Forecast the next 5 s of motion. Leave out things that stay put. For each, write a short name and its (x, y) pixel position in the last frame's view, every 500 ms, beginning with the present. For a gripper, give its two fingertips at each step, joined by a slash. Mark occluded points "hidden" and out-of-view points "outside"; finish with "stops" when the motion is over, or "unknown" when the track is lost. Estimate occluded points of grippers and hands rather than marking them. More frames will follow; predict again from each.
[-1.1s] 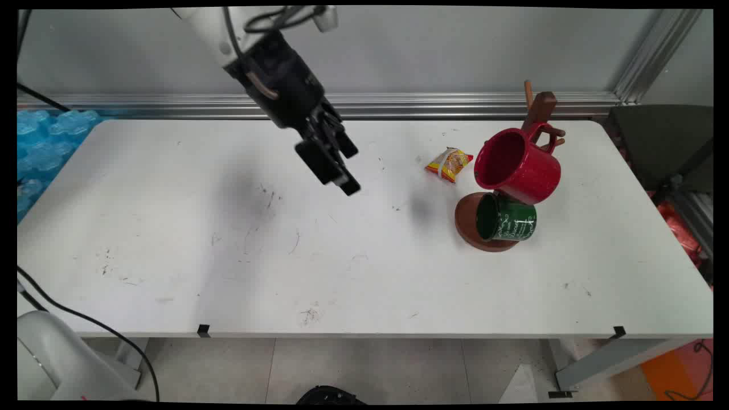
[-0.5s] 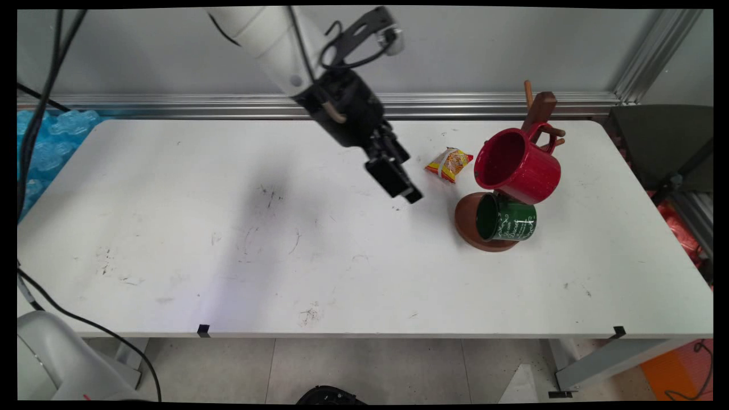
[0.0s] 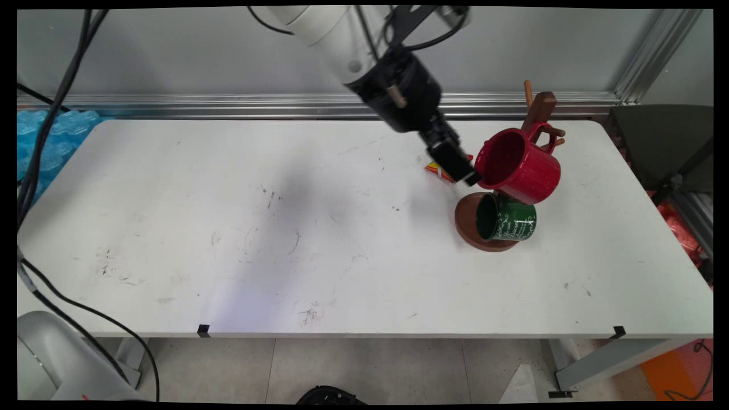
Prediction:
red mug: (519, 164) (519, 164) (519, 164) (519, 164) (519, 164) (521, 160) (522, 157) (531, 160) (541, 165) (501, 165) (430, 163)
black robot gripper: (475, 180)/(460, 153) (517, 177)/(501, 153) (527, 188)/(511, 163) (531, 188)/(515, 165) (534, 188)/(519, 167) (531, 182)/(526, 173) (534, 178)/(528, 170) (545, 181)/(539, 173) (558, 185)/(551, 176) (513, 187)/(508, 177) (433, 184)/(431, 175)

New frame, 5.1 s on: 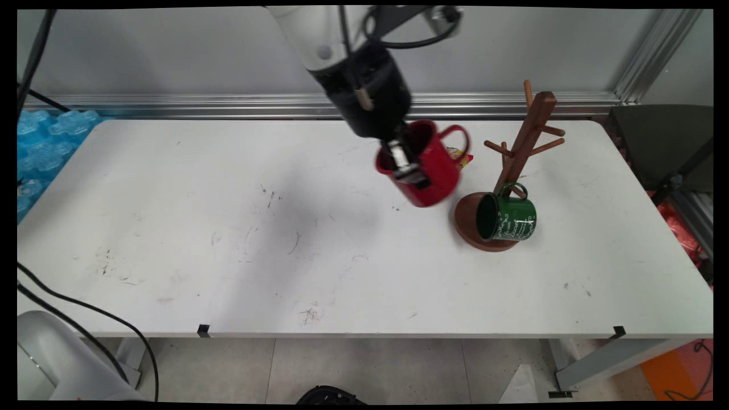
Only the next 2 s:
red mug: (420, 163) (364, 145) (341, 145) (338, 160) (338, 170)
black robot gripper: (423, 183)/(420, 174) (361, 164)/(361, 155) (337, 163)/(338, 155) (333, 176)/(334, 168) (331, 184)/(333, 177)

